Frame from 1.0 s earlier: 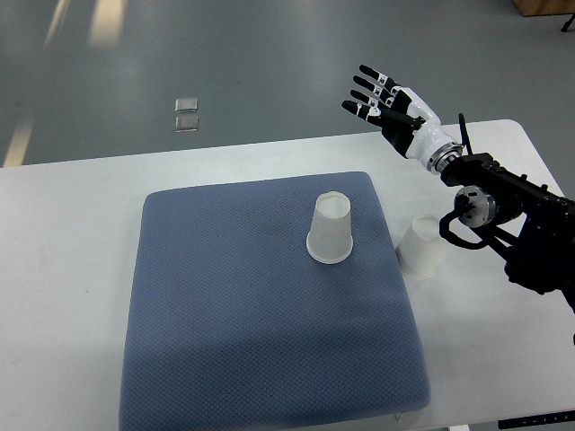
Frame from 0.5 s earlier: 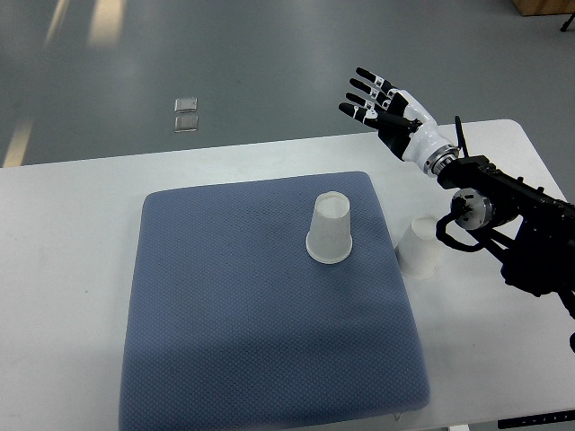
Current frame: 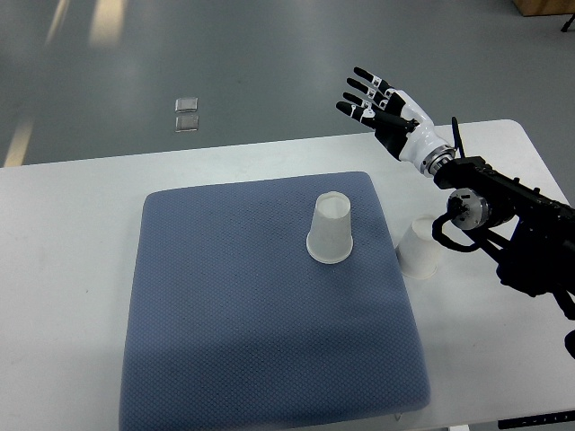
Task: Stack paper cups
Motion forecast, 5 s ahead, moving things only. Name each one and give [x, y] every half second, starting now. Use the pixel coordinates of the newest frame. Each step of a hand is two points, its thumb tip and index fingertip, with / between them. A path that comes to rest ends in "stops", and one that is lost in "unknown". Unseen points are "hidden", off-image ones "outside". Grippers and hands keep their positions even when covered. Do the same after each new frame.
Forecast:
white paper cup: [420, 247] [420, 247] [420, 247] [420, 247] [420, 247] [420, 247] [420, 244] [419, 229] [418, 215] [362, 151] [328, 169]
black and white robot hand: [364, 117]/[337, 105] [350, 119]/[324, 108] [402, 114]/[372, 107] [428, 157]/[392, 119] [436, 202]/[396, 147] [444, 227]/[403, 180] [449, 244]/[408, 206] [439, 229]/[405, 200] [429, 214]/[403, 193] [376, 148]/[343, 125] [341, 166]/[306, 148]

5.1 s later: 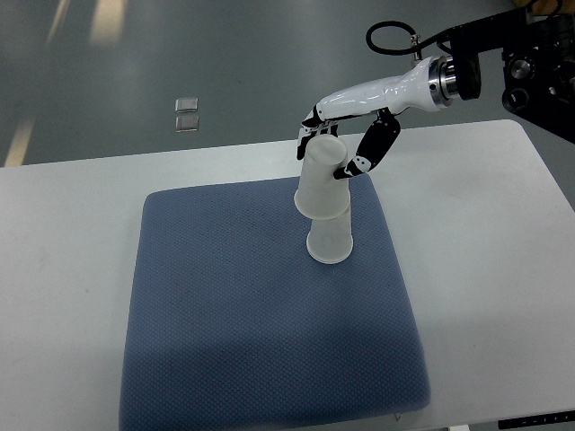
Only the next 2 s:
white paper cup: [323, 178] [325, 192] [328, 207] [331, 222] [331, 222]
black and white robot hand: [335, 175]/[299, 158] [348, 164]/[311, 131] [360, 152]/[323, 105] [373, 141]/[335, 78] [402, 110]/[378, 103]

